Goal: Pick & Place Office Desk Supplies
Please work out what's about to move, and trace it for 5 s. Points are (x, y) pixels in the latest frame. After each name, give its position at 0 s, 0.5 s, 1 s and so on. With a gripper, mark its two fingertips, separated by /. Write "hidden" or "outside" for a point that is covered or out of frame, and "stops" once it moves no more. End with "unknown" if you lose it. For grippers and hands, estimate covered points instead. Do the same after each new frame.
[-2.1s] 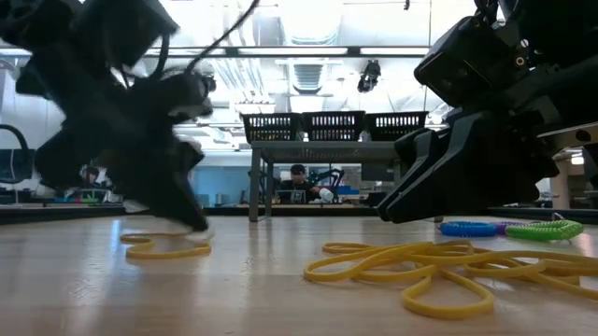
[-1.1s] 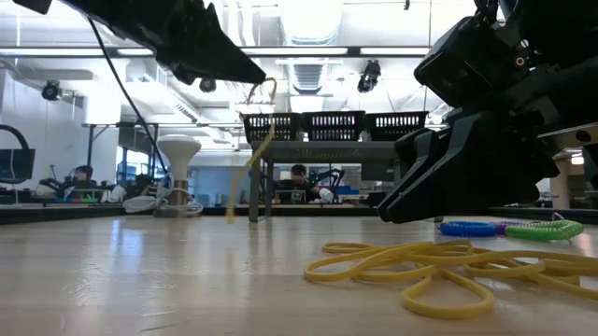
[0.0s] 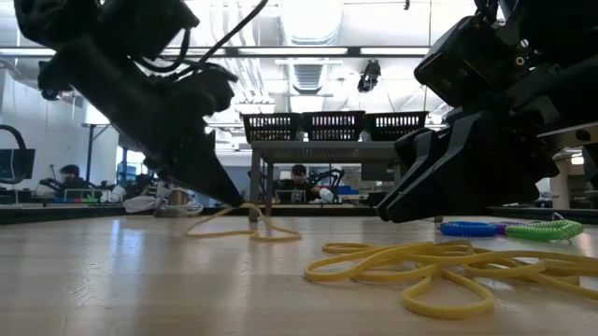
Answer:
yellow rubber band: (244, 227) (244, 233) (244, 234) (247, 230) (260, 186) (262, 84) (257, 103) (269, 127) hidden hidden hidden
robot's left gripper: (241, 204)/(241, 204) (245, 224)/(250, 224) (252, 221)/(255, 226) (239, 239)/(239, 240) (266, 169)/(266, 169) (279, 41)/(279, 41) (264, 80)/(264, 80) (276, 112)/(282, 110) (255, 99)/(264, 97) (241, 112)/(242, 112) (250, 118)/(251, 118)

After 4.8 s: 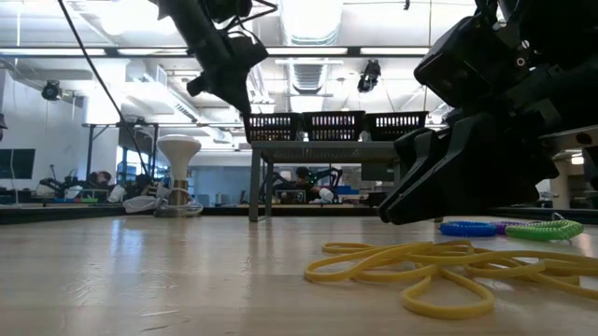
blue spiral wrist coil: (468, 229) (468, 229) (468, 229) (468, 229) (468, 229) (468, 229) (468, 229) (468, 229) (437, 203) (367, 140) (330, 108)
robot's left gripper: (249, 114)/(249, 114) (265, 116)/(266, 115) (244, 96)/(244, 96) (243, 120)/(244, 120) (246, 117)/(246, 117) (228, 116)/(228, 116) (244, 117)/(244, 117) (289, 187)/(290, 187) (288, 192)/(289, 192) (289, 191)/(289, 191) (286, 196)/(286, 196)
robot's right gripper: (391, 216)/(385, 215) (391, 217)/(385, 216) (393, 220)/(387, 219) (392, 218)/(386, 217) (392, 219)/(385, 217) (434, 134)/(432, 135) (476, 172)/(471, 176) (476, 210)/(469, 209) (468, 236)/(465, 235) (341, 80)/(341, 81) (322, 91)/(322, 91)

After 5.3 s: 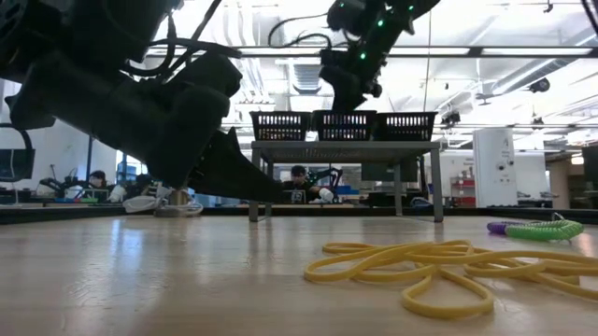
yellow rubber band: (439, 257) (439, 257) (439, 257) (439, 257) (435, 250) (412, 216) (389, 182) (368, 170) (360, 172) (361, 174) (368, 82)
yellow rubber band: (509, 268) (509, 268) (509, 268) (509, 268) (502, 263) (464, 242) (426, 220) (391, 217) (377, 221) (376, 221) (377, 164)
robot's left gripper: (284, 200)/(284, 200) (282, 203)/(282, 203) (281, 204)/(281, 204) (281, 204)/(281, 204) (281, 204)/(281, 205) (285, 198)/(285, 198) (301, 170)/(305, 166) (328, 118)/(337, 103) (354, 134)/(370, 126) (362, 135)/(363, 135) outside
robot's right gripper: (333, 120)/(333, 120) (330, 113)/(336, 113) (337, 54)/(338, 60) (416, 109)/(404, 124) (458, 235)/(442, 244) (441, 251)/(438, 251) (378, 137)/(378, 137) (362, 113)/(362, 113) (362, 116)/(362, 116) (379, 109)/(379, 109) (430, 185)/(430, 185)

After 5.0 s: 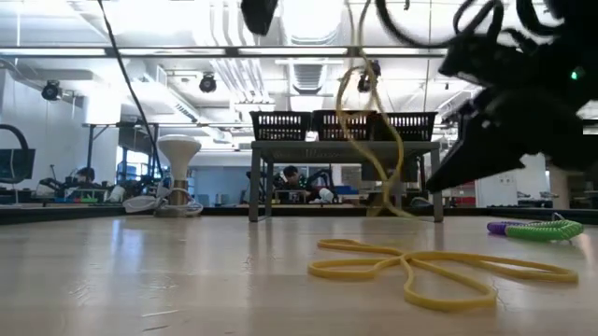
yellow rubber band: (368, 82) (339, 71) (315, 90) (292, 108) (278, 119) hidden hidden hidden hidden hidden hidden
yellow rubber band: (377, 164) (355, 245) stops
green spiral wrist coil: (544, 231) (544, 231) (544, 231) (544, 231) (544, 231) (544, 231) (544, 231) (544, 231) (544, 231) (545, 233) (468, 141)
robot's left gripper: outside (337, 20)/(338, 20) (300, 43)/(300, 43) (277, 99)/(278, 99) (273, 104)/(282, 103) (295, 80)/(304, 72) (271, 64)/(270, 42) (259, 140)/(261, 128) (265, 154)/(270, 145) stops
robot's right gripper: (430, 185)/(430, 185) (431, 190)/(431, 190) (428, 188)/(428, 188) (428, 188)/(428, 188) (427, 187)/(427, 187) (423, 185)/(423, 185) (409, 171)/(409, 171) (396, 111)/(395, 112) (565, 171)/(535, 174) (592, 237)/(560, 230) (536, 230)/(534, 229)

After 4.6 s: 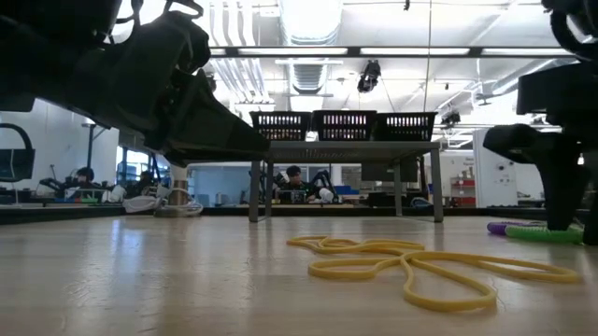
yellow rubber band: (355, 245) (355, 245) (355, 245) (355, 245) (355, 245) (355, 245) (355, 245) (355, 245) (355, 245) (351, 245) (340, 212)
green spiral wrist coil: (546, 233) (449, 118) (355, 59) (316, 89) (338, 117) (341, 128) hidden hidden hidden hidden hidden
robot's left gripper: (265, 156)/(269, 148) (265, 156)/(269, 148) (263, 160)/(268, 153) (261, 167)/(265, 162) (261, 167)/(265, 162) (260, 169)/(264, 163) (260, 169)/(264, 164) (265, 169)/(270, 164) (309, 240)/(321, 245) (310, 258)/(311, 259) (299, 173)/(299, 173)
robot's right gripper: (591, 246)/(561, 238) (497, 194)/(494, 193) (342, 43)/(342, 43) (313, 82)/(313, 82) (330, 113)/(330, 113) (328, 100)/(333, 105) (342, 56)/(341, 63) (401, 102)/(387, 110) (404, 167)/(395, 168) (412, 145)/(403, 147) (418, 143)/(410, 145)

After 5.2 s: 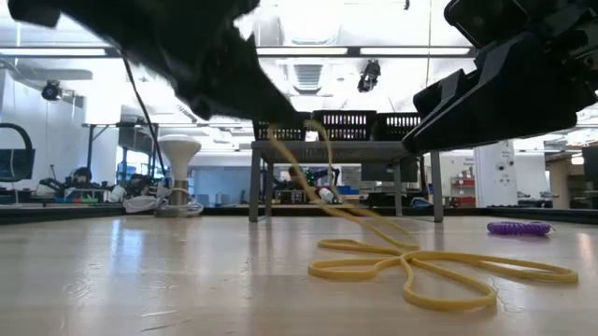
yellow rubber band: (335, 190) (314, 137) (293, 83) (270, 90) (275, 114) (278, 124) hidden hidden hidden hidden hidden
robot's left gripper: (301, 126)/(301, 126) (304, 44)/(304, 44) outside (277, 52)/(277, 52) (277, 102)/(277, 102) (274, 108)/(281, 106) (286, 92)/(296, 83) (306, 43)/(312, 36) (309, 90)/(313, 79) (302, 199)/(308, 197) (298, 205)/(304, 205)
robot's right gripper: (419, 145)/(411, 148) (428, 159)/(419, 161) (429, 163)/(421, 164) (430, 163)/(421, 165) (430, 163)/(422, 165) (428, 163)/(420, 165) (428, 163)/(420, 165) (438, 182)/(429, 182) (498, 213)/(494, 213) (506, 209)/(502, 212) (517, 231)/(507, 228)

